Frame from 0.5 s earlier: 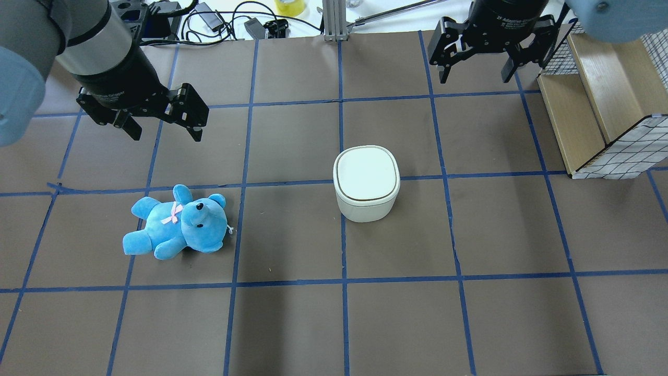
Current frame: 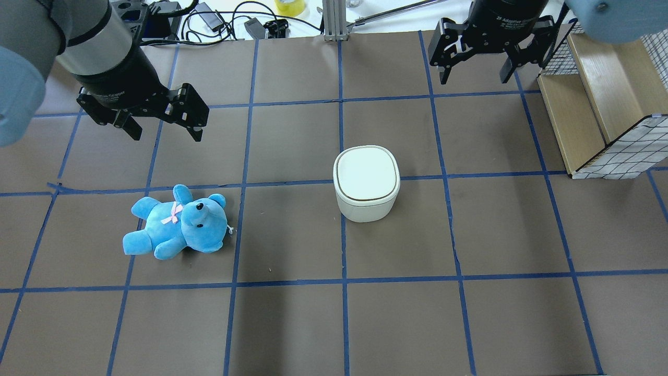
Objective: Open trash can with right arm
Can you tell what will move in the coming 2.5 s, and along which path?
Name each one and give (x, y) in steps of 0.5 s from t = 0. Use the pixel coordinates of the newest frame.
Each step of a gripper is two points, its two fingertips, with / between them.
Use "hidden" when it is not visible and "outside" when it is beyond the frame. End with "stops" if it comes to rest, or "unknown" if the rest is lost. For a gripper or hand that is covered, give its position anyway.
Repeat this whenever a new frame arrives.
robot's right gripper: (453, 83)/(513, 83) (455, 95)/(484, 96) (408, 134)/(408, 134) (394, 171)/(394, 171) (393, 185)/(393, 185) (391, 159)/(405, 160)

